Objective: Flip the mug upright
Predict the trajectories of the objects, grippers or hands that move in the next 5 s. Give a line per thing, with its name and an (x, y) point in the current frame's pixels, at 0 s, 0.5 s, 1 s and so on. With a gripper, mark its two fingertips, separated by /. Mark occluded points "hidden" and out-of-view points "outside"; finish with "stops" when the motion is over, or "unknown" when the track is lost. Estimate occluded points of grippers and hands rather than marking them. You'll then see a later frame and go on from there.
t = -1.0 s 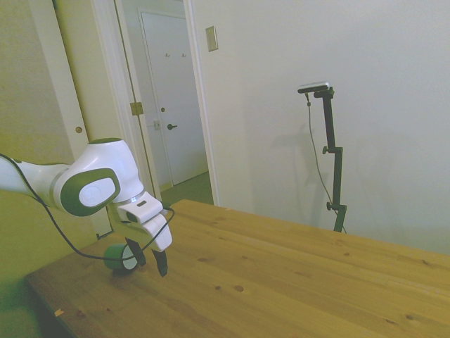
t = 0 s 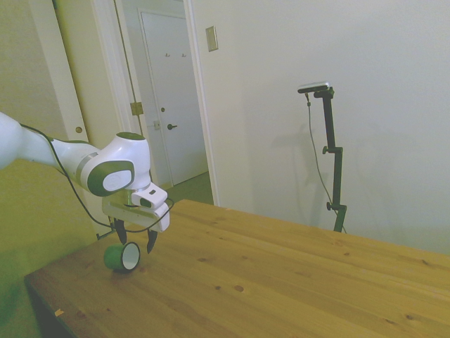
green enamel mug: (122, 257) (122, 257) (122, 257) (122, 257) (122, 257) (122, 257) (122, 257) (122, 257) (121, 255) (120, 250) (121, 239)
gripper: (149, 250)/(126, 242) (146, 247)/(122, 238) (137, 252)/(114, 241) (130, 246)/(108, 233) (126, 248)/(105, 234) (122, 254)/(103, 238) (119, 254)/(101, 238) (113, 252)/(104, 243) (110, 251)/(107, 247) (104, 243)/(104, 243) (92, 236)/(92, 236)

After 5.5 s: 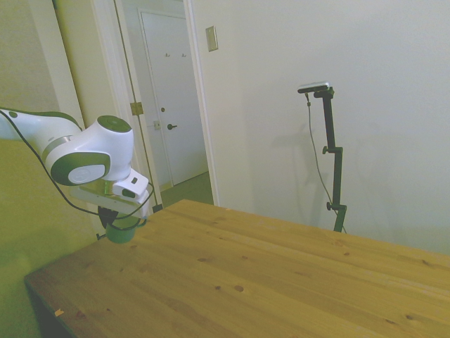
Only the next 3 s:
green enamel mug: (122, 228) (149, 245) (171, 260) (180, 270) (184, 277) stops
gripper: (111, 226)/(111, 226) (142, 241)/(142, 241) (160, 261)/(160, 261) (168, 269)/(168, 269) (171, 274)/(171, 274) (172, 276)/(171, 275) (168, 266)/(153, 260)

